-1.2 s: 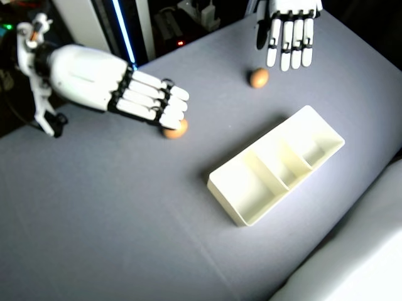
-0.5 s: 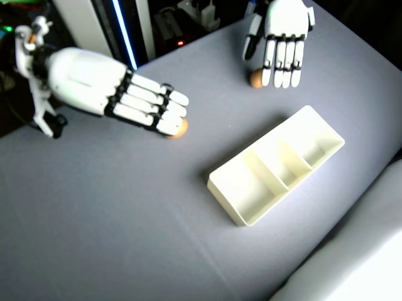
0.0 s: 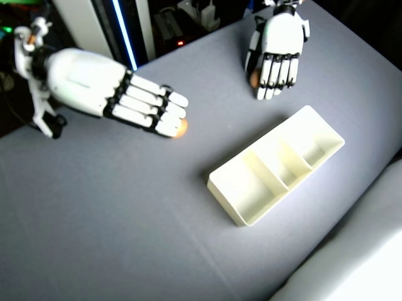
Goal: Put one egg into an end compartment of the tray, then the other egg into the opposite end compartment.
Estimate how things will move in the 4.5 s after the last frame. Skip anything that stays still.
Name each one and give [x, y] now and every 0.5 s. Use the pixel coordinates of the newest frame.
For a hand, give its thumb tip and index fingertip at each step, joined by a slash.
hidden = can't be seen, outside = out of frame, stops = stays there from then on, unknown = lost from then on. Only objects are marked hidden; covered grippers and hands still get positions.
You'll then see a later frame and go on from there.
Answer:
brown egg: [259, 78] [270, 67] [284, 86] [300, 123] [313, 153] stops
brown egg: [175, 128] [175, 128] [175, 128] [175, 128] [175, 128] hidden hidden hidden hidden [236, 177]
left robot hand: [148, 98]/[187, 103] [148, 98]/[187, 102] [149, 96]/[188, 100] [151, 93]/[189, 97] [154, 94]/[191, 98] [164, 105]/[194, 109] [174, 116]/[198, 121] [215, 138]/[237, 142] [235, 156]/[272, 173] [226, 130]/[275, 139]
right robot hand: [249, 76]/[259, 99] [262, 66]/[273, 86] [271, 71]/[289, 91] [278, 84]/[306, 107] [283, 90]/[319, 114] [284, 67]/[313, 87] [284, 45]/[307, 59] [281, 41]/[302, 56] [278, 43]/[298, 57] [282, 42]/[306, 50]

